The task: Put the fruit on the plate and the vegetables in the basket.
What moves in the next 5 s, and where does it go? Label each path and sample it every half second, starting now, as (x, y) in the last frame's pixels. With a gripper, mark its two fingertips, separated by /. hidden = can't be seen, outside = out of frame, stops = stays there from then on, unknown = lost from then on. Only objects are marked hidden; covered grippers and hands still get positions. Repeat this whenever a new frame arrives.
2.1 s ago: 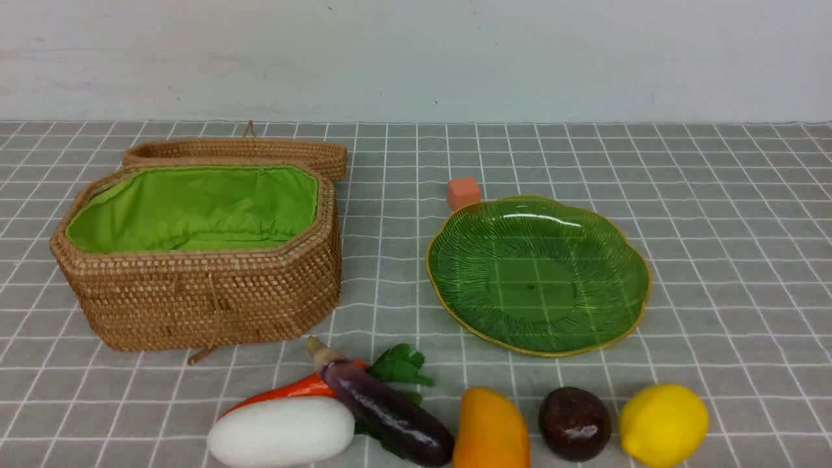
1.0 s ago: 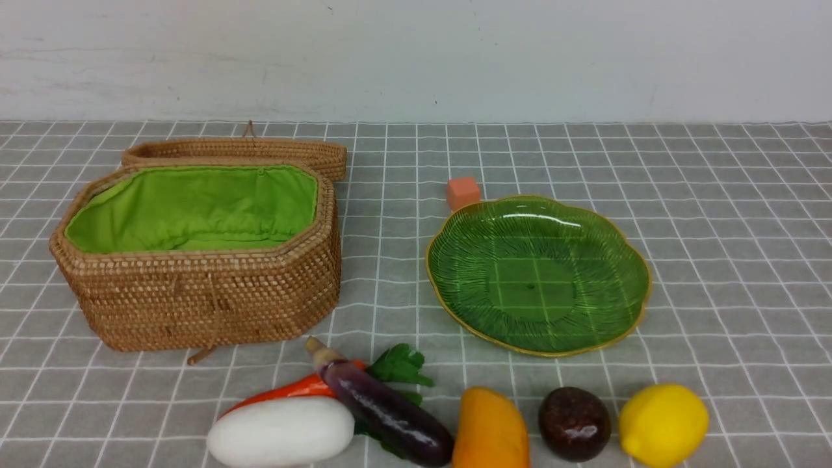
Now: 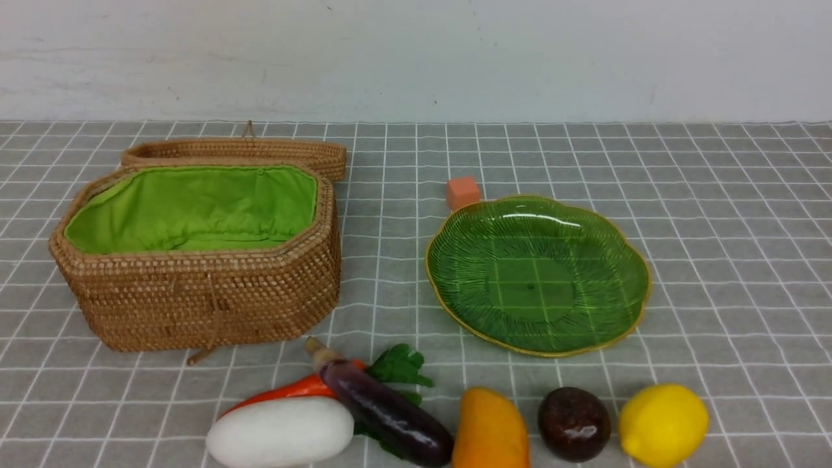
white radish with green leaves: (285, 432) (285, 432) (285, 432) (276, 438) (232, 388) (194, 272) (213, 202) hidden hidden hidden (229, 261)
purple eggplant: (383, 408) (383, 408) (383, 408) (380, 411) (372, 408) (371, 399) (376, 409) (382, 419) (381, 421) (339, 358) (210, 179)
robot's left gripper: outside (118, 358)/(153, 364) (232, 409)/outside (274, 405)/(294, 462) (217, 414)/outside (137, 168)/(179, 213) (180, 178)/(218, 224) (240, 209)/(283, 252) (378, 386)/(404, 436) (377, 423)/(387, 450) (200, 167)/(214, 199)

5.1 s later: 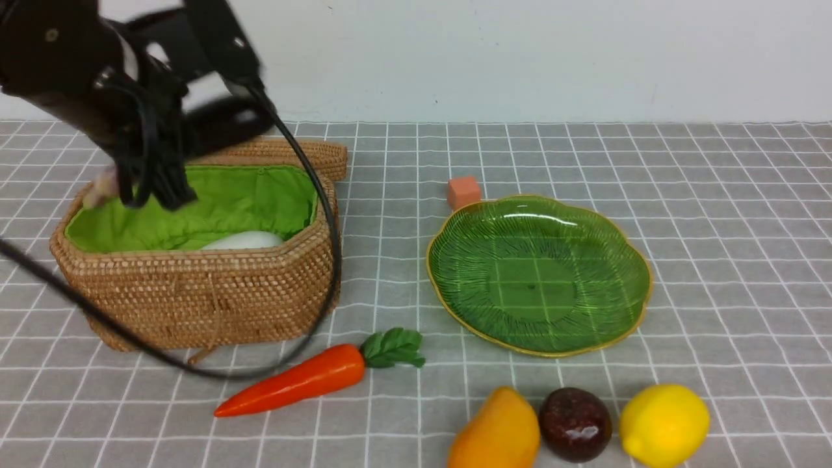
purple eggplant: (185, 143) (216, 197) (235, 230) stops
orange carrot with green leaves: (321, 373) (321, 373) (301, 328) (250, 214) (200, 101) (217, 164) (244, 250) stops
robot's left gripper: (174, 132)/(190, 163) (172, 146)/(213, 207) (311, 319)/(334, 369) (311, 398)/(322, 425) (222, 162)/(238, 200) (185, 129)/(211, 165) (64, 64)/(127, 112) outside outside outside outside

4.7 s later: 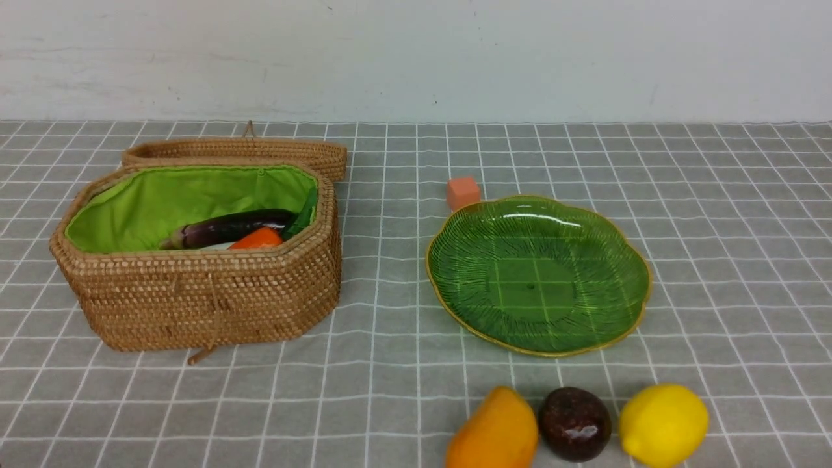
yellow lemon: (664, 425) (664, 425) (664, 425) (664, 425) (664, 425) (664, 425) (664, 425) (664, 425) (663, 419) (663, 412) (663, 408)
robot's right gripper: outside outside outside outside outside outside (826, 430)/outside (683, 371)/(751, 424) (648, 388)/(697, 431) (682, 369)/(682, 370) (664, 359)/(709, 379)

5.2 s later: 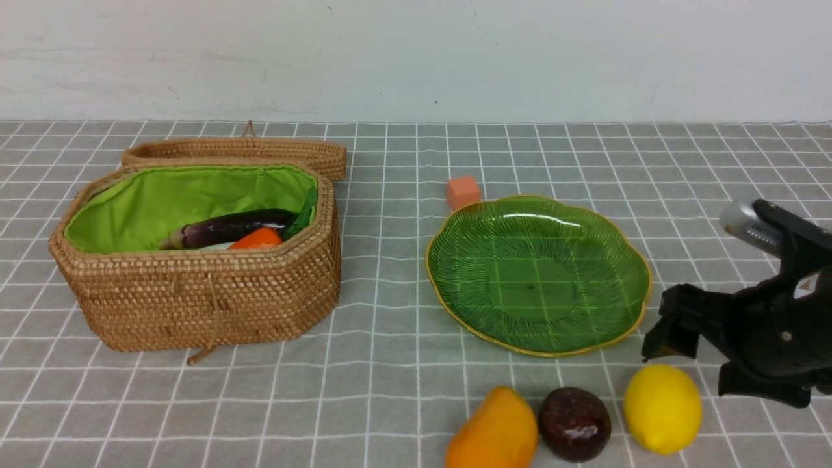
dark purple round fruit: (575, 424) (575, 424) (575, 424) (575, 424) (575, 424) (582, 427) (602, 422) (583, 312) (549, 240) (527, 262) (519, 270)
yellow lemon: (663, 408) (659, 412) (655, 372) (626, 314) (587, 287) (569, 280) (574, 283) (574, 283) (570, 282) (575, 283) hidden
robot's right gripper: (646, 348)/(717, 380) (629, 387)/(686, 405) (636, 393)/(695, 410) (598, 225)/(649, 240) (584, 256)/(645, 273) (551, 386)/(613, 392) (558, 439)/(611, 443) (557, 273)/(607, 275) (505, 246)/(551, 250) (516, 251)/(572, 255) (449, 443)/(516, 449)

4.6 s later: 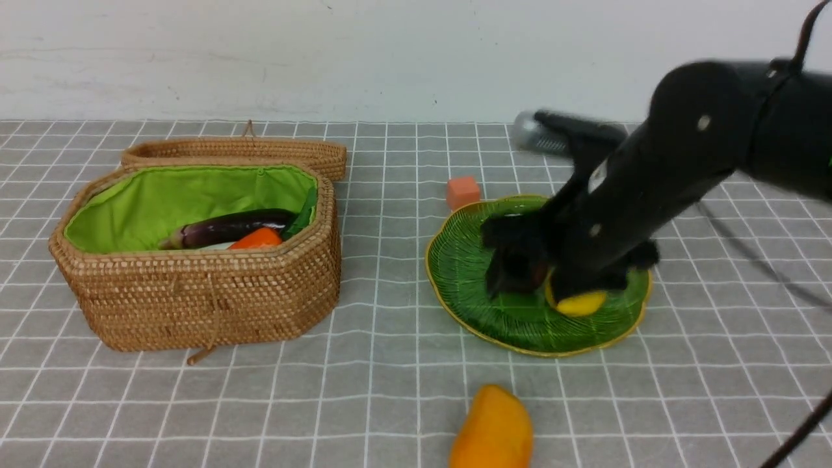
orange mango: (493, 436) (487, 435) (495, 400) (511, 342) (560, 281) (549, 278) (538, 274) stops
dark purple round fruit: (521, 268) (518, 271) (517, 272) (517, 272) (517, 273) (499, 266) (481, 259) (473, 256) stops
yellow lemon: (576, 283) hidden hidden hidden hidden hidden (597, 278) stops
robot's right gripper: (495, 279)/(553, 284) (454, 448)/(521, 453) (444, 457)/(507, 460) (483, 361)/(544, 363) (533, 290)/(589, 303) (538, 249)/(601, 265) (754, 262)/(754, 262) (804, 344)/(805, 344) outside outside outside

